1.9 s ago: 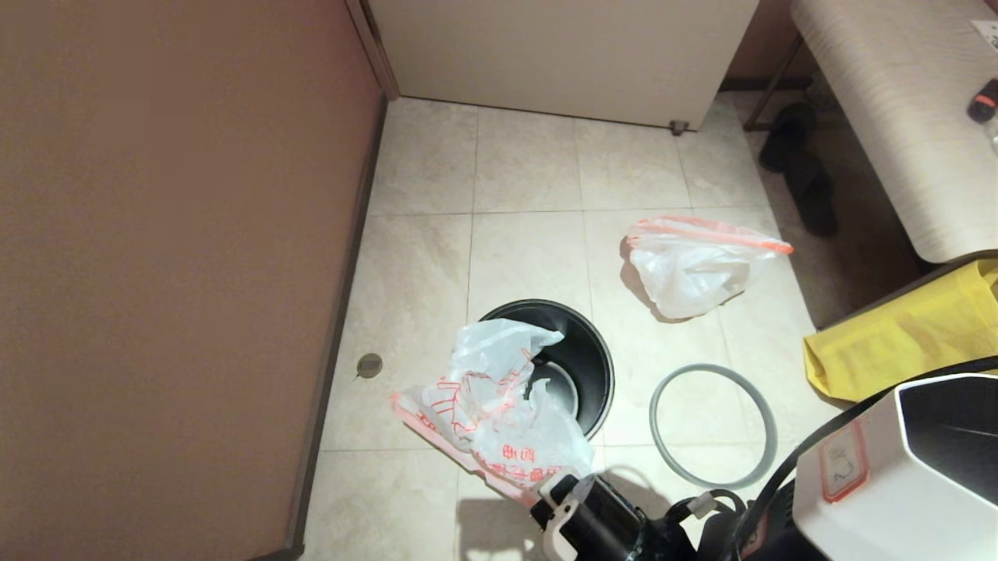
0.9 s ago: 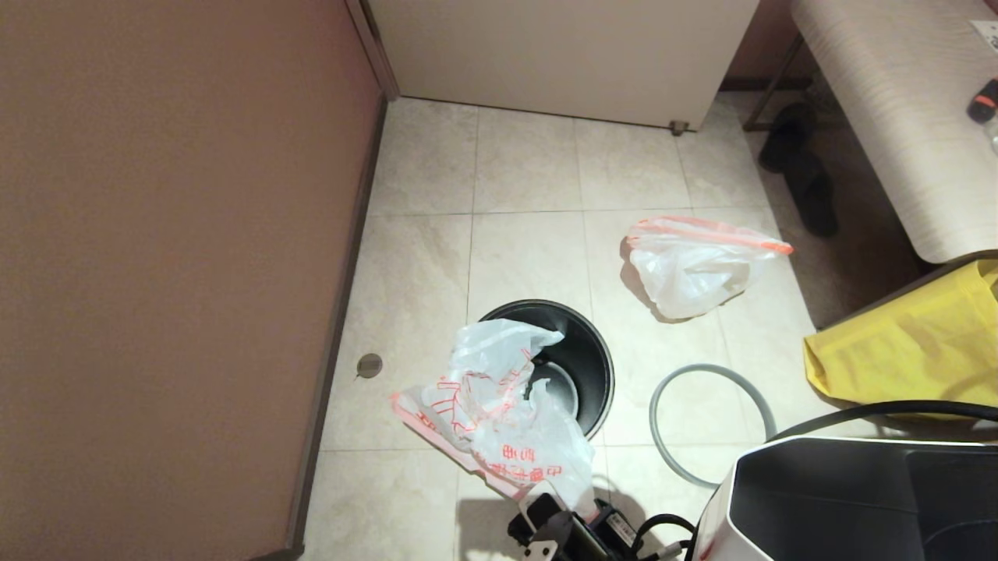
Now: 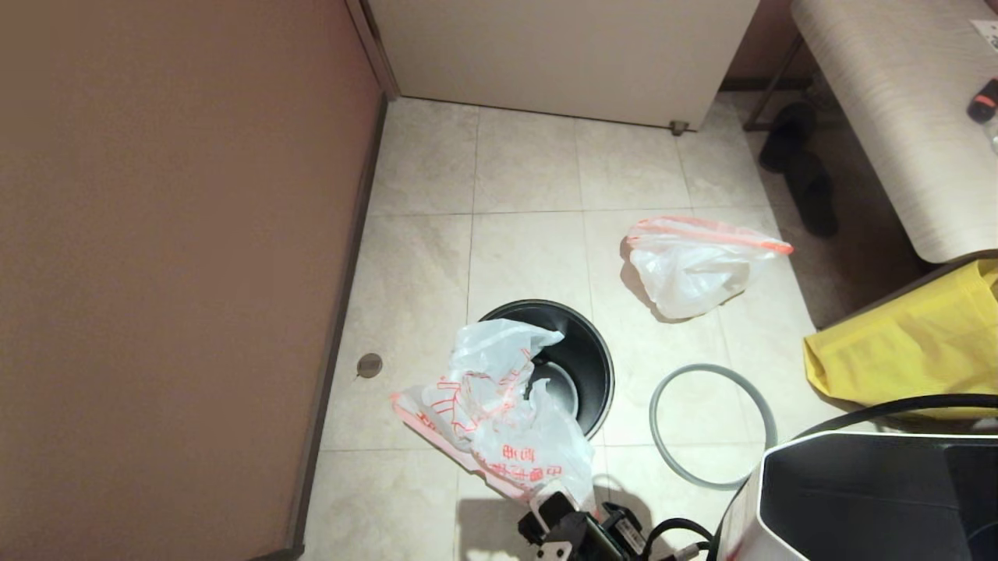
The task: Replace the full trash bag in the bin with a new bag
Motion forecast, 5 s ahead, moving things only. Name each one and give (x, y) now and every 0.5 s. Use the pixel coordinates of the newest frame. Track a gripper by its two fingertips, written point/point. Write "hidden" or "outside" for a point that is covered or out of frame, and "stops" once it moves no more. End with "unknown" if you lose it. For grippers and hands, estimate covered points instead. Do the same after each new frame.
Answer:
white plastic bag with red print: (496, 416) (493, 416) (493, 416) (490, 411) (490, 409) (495, 412) (500, 412) (508, 416) (522, 404) (529, 405) (535, 415)
robot's right gripper: (550, 553)/(607, 502) (545, 515)/(604, 471) (541, 509)/(595, 465) (533, 505)/(572, 474) (549, 487)/(550, 486) (564, 484)/(566, 483) (563, 426)/(564, 426) (577, 342)/(578, 342) (598, 308)/(599, 308) (609, 313)/(610, 313) (621, 341)/(630, 340)

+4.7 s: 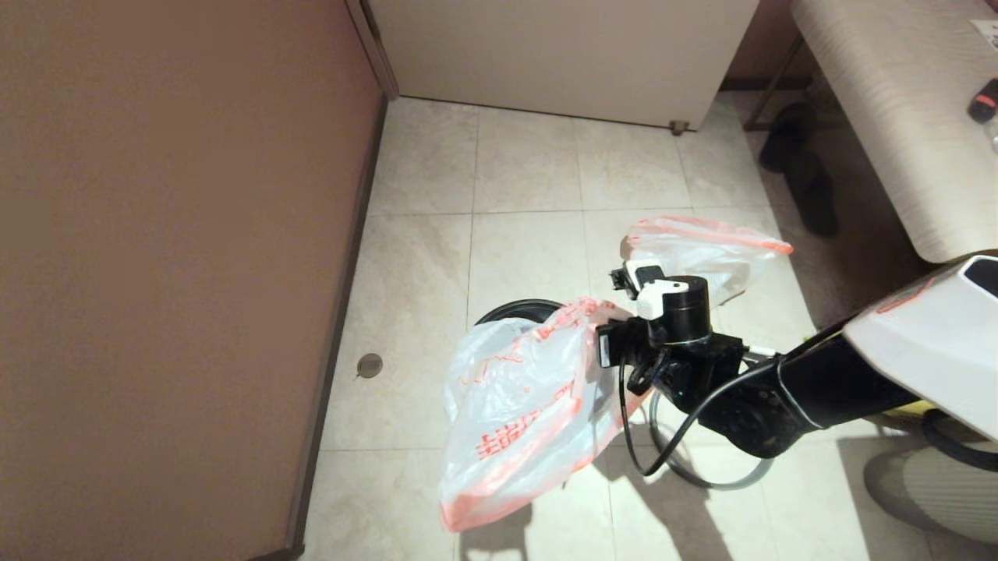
robot's left gripper: outside outside outside outside outside outside (346, 357)/(348, 357) (535, 437)/(536, 437) (557, 502)/(558, 503) (541, 474)/(542, 475) (514, 459)/(550, 482)
robot's right gripper: (615, 322)/(617, 321) (607, 322)/(632, 320) (618, 320)/(673, 322) (669, 391)/(713, 392) (693, 436)/(695, 436) (694, 444)/(695, 444) (677, 397)/(679, 397) (643, 362)/(644, 363) (664, 365)/(665, 365) (671, 361)/(672, 361) (681, 359)/(682, 359)

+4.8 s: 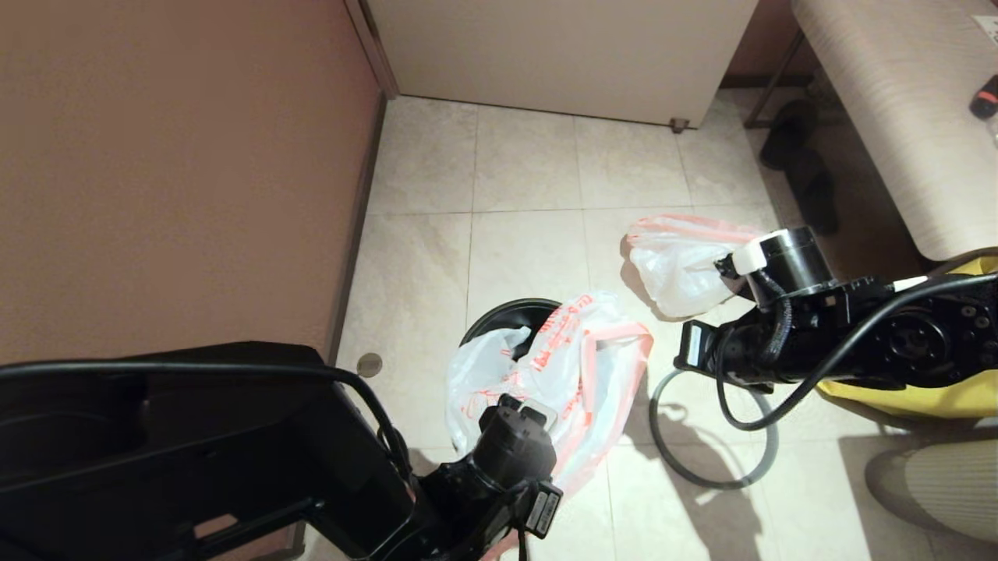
white plastic bag with red print: (543, 407) (543, 396) (544, 386) (547, 381) (551, 376) (549, 371) (541, 369) stops
robot's left gripper: (520, 462)/(544, 476) (506, 459)/(552, 488) (509, 433)/(550, 453) (529, 442)/(530, 443) (523, 420)/(524, 421) (473, 346)/(474, 346) (468, 340)/(470, 340) (469, 339)/(470, 340) (470, 341)/(471, 341) (471, 344)/(472, 345) (463, 340)/(464, 340)
robot's right gripper: (677, 361)/(679, 361) (683, 357)/(685, 357) (686, 356)/(688, 356) (691, 358)/(692, 358) (690, 359)/(691, 359) (656, 354)/(657, 354) (622, 408)/(640, 411) (594, 383)/(640, 393) (608, 370)/(633, 376) (626, 368)/(628, 368) (627, 392)/(629, 392)

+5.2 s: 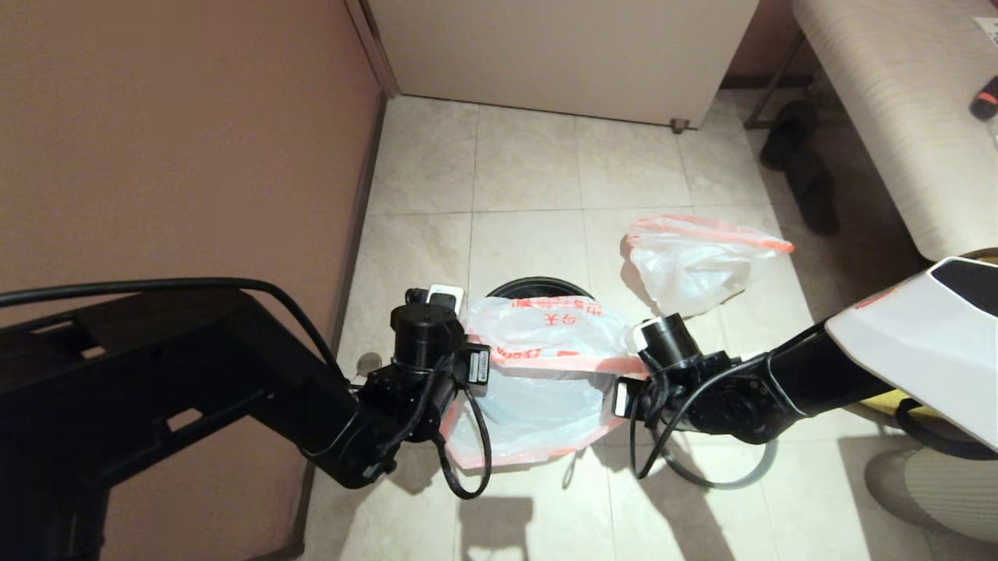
white plastic bag with red print: (540, 377) (533, 366) (527, 363) (526, 354) (526, 355) (527, 362) stops
robot's left gripper: (459, 337)/(460, 337) (442, 322)/(443, 322) (430, 343)/(431, 343) (426, 321)/(431, 322) (418, 315)/(462, 321) (421, 342)/(481, 349) (420, 341)/(486, 347) (423, 342)/(491, 350) (434, 353)/(505, 356) stops
robot's right gripper: (634, 400)/(635, 400) (615, 379)/(616, 379) (618, 366)/(619, 366) (623, 355)/(624, 356) (620, 352)/(621, 352) (620, 362)/(621, 362) (614, 365)/(643, 368) (637, 382)/(693, 376) (623, 384)/(628, 384) (586, 401)/(611, 402) (564, 393)/(613, 397)

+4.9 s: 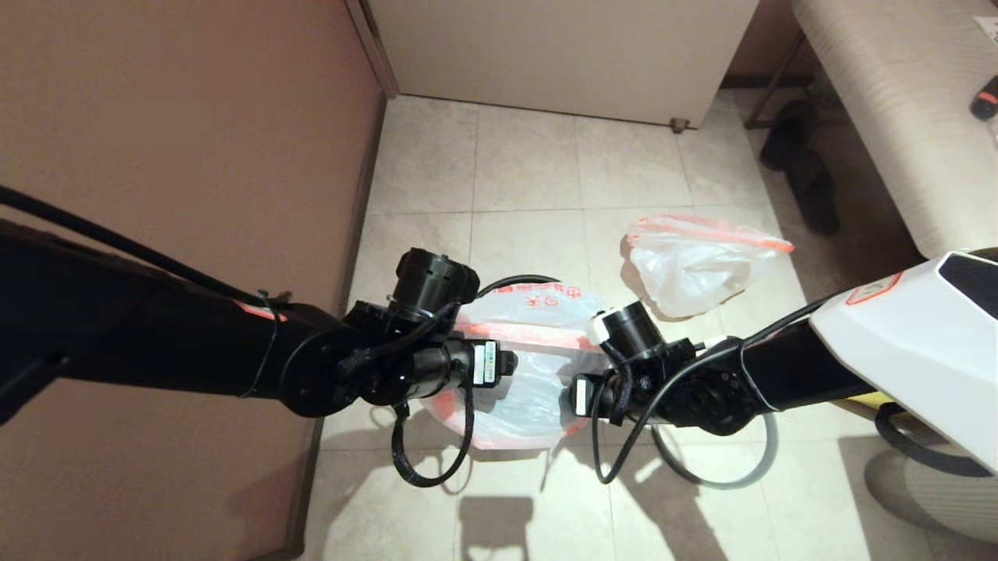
white plastic bag with red print: (522, 363) (520, 364) (512, 388) (506, 401) (506, 394) (519, 376) (532, 359) (539, 346) (537, 340) (536, 337) (529, 342)
black round trash bin: (526, 352) (526, 352) (518, 368) (512, 375) (513, 369) (520, 358) (527, 346) stops
robot's left gripper: (439, 355)/(510, 359) (439, 355)/(511, 358) (441, 350)/(512, 349) (449, 352)/(508, 352) (490, 377)/(492, 378) (492, 392)/(494, 392) (492, 410)/(494, 410) (489, 396)/(490, 396) (476, 397)/(477, 397) (447, 356)/(448, 356) (436, 345)/(437, 344)
robot's right gripper: (566, 394)/(613, 398) (559, 370)/(614, 380) (582, 376)/(596, 379) (587, 376)/(594, 377) (588, 371)/(596, 372) (595, 360)/(602, 362) (604, 343)/(611, 346) (602, 338)/(608, 341) (605, 330)/(612, 333) (603, 339)/(609, 342) (595, 340)/(601, 343)

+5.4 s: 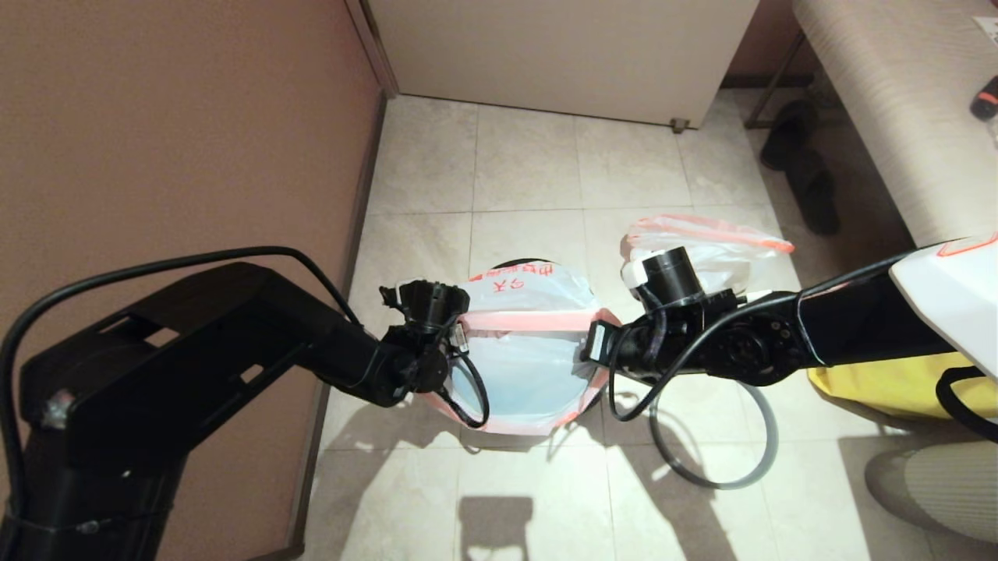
white plastic bag with red print: (521, 349) (516, 369) (510, 382) (511, 372) (511, 363) (522, 343) (519, 340) (520, 342) (521, 346) (519, 351) (516, 355)
black round trash bin: (527, 344) (521, 360) (521, 368) (518, 364) (515, 360) (527, 341) (524, 340) (526, 343) (527, 347) (526, 352) (524, 357)
robot's left gripper: (430, 337)/(431, 337) (431, 330)/(432, 329) (424, 326)/(425, 326) (426, 333)/(427, 332) (427, 332)/(428, 332) (435, 341)/(436, 341) (423, 340)/(424, 339) (425, 328)/(426, 328) (431, 305)/(431, 304) (448, 289)/(448, 288) (455, 271)/(456, 270)
robot's right gripper: (586, 355)/(593, 357) (585, 366)/(592, 369) (582, 383)/(589, 384) (572, 377)/(578, 380) (579, 360)/(585, 363) (599, 342)/(605, 345) (599, 341)/(605, 344) (598, 361)/(604, 363) (594, 374)/(600, 375) (589, 386)/(595, 387) (588, 392)/(595, 392)

